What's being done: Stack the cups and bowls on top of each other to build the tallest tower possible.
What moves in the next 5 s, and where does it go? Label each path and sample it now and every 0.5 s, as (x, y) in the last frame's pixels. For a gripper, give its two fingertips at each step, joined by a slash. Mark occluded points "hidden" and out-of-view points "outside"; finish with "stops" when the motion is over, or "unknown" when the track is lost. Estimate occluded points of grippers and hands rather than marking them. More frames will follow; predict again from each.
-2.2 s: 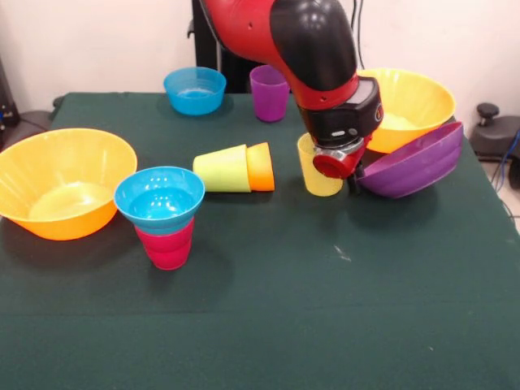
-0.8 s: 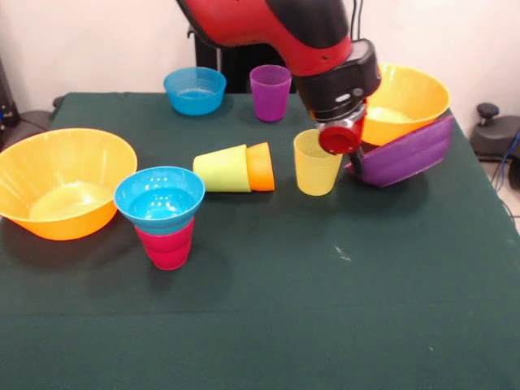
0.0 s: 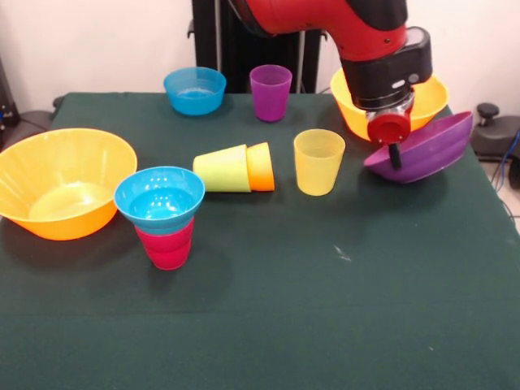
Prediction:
purple bowl: (420, 149) (379, 163) (331, 155) (316, 141) (308, 126) (264, 119) (235, 101) (211, 98) (197, 104) (202, 115) (218, 117)
translucent yellow cup: (318, 162) (292, 158) (261, 164) (265, 162) (271, 162) (268, 162) stops
light green cup: (223, 170) (223, 170) (196, 162) (195, 154) stops
orange cup: (247, 168) (245, 167) (208, 160) (206, 153) stops
gripper: (397, 167)/(397, 167) (360, 170)/(360, 170) (312, 166)/(312, 166) (301, 150)/(301, 150) (298, 129)/(298, 129) (250, 122)/(250, 122) (216, 101)/(216, 101) (185, 104)/(185, 104) (160, 113)/(160, 113) (172, 131)/(172, 131) (187, 150)/(187, 150)

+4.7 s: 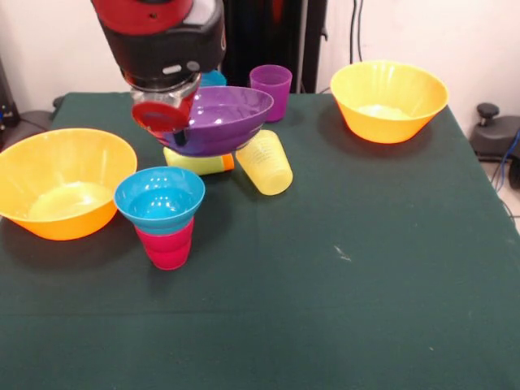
purple bowl: (208, 120) (225, 115) (235, 106) (225, 109) (202, 132) (180, 149) (168, 154) (145, 158) (106, 153) (67, 150) (82, 154)
gripper: (180, 140)/(180, 140) (199, 154)/(199, 154) (212, 132)/(212, 132) (198, 134)/(198, 134) (165, 162)/(165, 162) (145, 180)/(145, 180) (135, 188)/(135, 188) (109, 190)/(109, 190) (67, 183)/(67, 183) (29, 180)/(29, 180) (47, 185)/(47, 185)

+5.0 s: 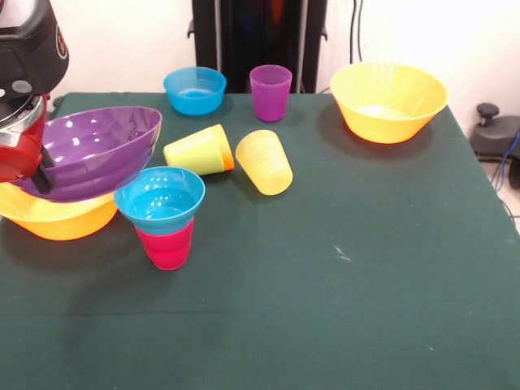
purple bowl: (82, 154) (96, 155) (130, 154) (178, 144) (204, 128) (215, 108) (225, 104) (218, 137) (212, 152) (203, 150) (192, 151)
gripper: (47, 185)/(47, 185) (66, 188)/(66, 188) (118, 190)/(118, 190) (190, 178)/(190, 178) (215, 168)/(215, 168) (224, 132)/(224, 132) (238, 133)/(238, 133) (229, 168)/(229, 168) (220, 185)/(220, 185) (211, 185)/(211, 185) (195, 184)/(195, 184)

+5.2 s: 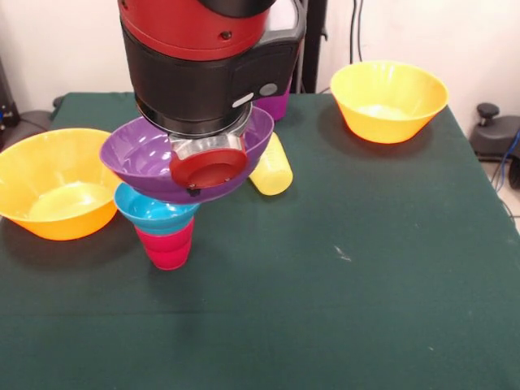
purple bowl: (187, 153) (171, 156) (163, 158) (159, 154) (171, 152) (206, 158) (229, 165) (232, 160) (217, 169) (167, 192) (127, 200)
gripper: (187, 186)/(187, 186) (169, 188)/(169, 188) (160, 190)/(160, 190) (152, 188)/(152, 188) (168, 186)/(168, 186) (207, 194)/(207, 194) (234, 207)/(234, 207) (245, 204)/(245, 204) (225, 207)/(225, 207) (152, 235)/(152, 235) (116, 238)/(116, 238)

